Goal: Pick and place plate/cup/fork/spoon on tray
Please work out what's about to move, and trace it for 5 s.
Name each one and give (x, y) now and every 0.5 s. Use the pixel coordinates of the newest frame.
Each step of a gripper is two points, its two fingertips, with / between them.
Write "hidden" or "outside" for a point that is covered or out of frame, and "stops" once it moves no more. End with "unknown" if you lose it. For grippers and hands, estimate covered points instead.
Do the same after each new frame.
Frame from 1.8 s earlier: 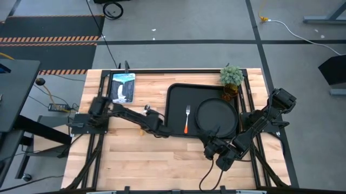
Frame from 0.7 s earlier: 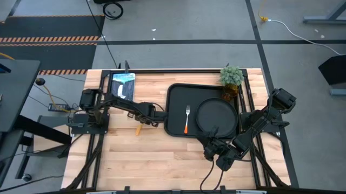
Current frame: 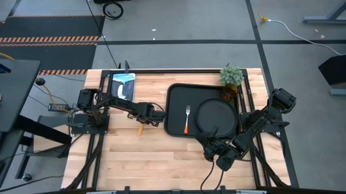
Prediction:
spoon with light orange handle: (144, 121) (148, 118) (165, 113) (178, 111) (181, 114) (180, 117) stops
left gripper: (146, 117)/(144, 116) (150, 114)/(146, 114) (167, 110)/(164, 109) (180, 108)/(177, 108) (183, 111)/(180, 110) (183, 113)/(178, 112) (186, 112)/(177, 110) (187, 110)/(177, 107) (187, 107)/(178, 103) (187, 104)/(178, 100) (179, 110)/(172, 106)
right gripper: (196, 137)/(197, 136) (196, 137)/(197, 136) (196, 137)/(197, 136) (196, 137)/(197, 136) (196, 137)/(197, 136) (195, 137)/(196, 136) (195, 136)/(197, 135) (198, 129)/(199, 128) (201, 119)/(201, 118) (204, 109)/(204, 108) (206, 111)/(206, 110)

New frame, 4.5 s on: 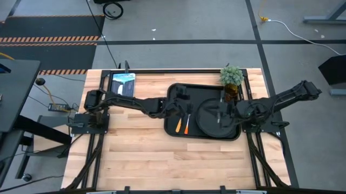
left gripper: (187, 104)/(178, 100) (179, 110)/(172, 106) (170, 116)/(167, 112) (160, 122)/(159, 118) (149, 126)/(148, 124) (139, 130)/(139, 129) (135, 130)/(135, 129) (133, 128)/(133, 127) (134, 122)/(134, 121) stops
right gripper: (204, 109)/(204, 108) (206, 111)/(206, 110) (208, 114)/(208, 112) (210, 115)/(210, 114) (210, 116)/(210, 115) (210, 117)/(210, 115) (211, 114)/(211, 113) stops

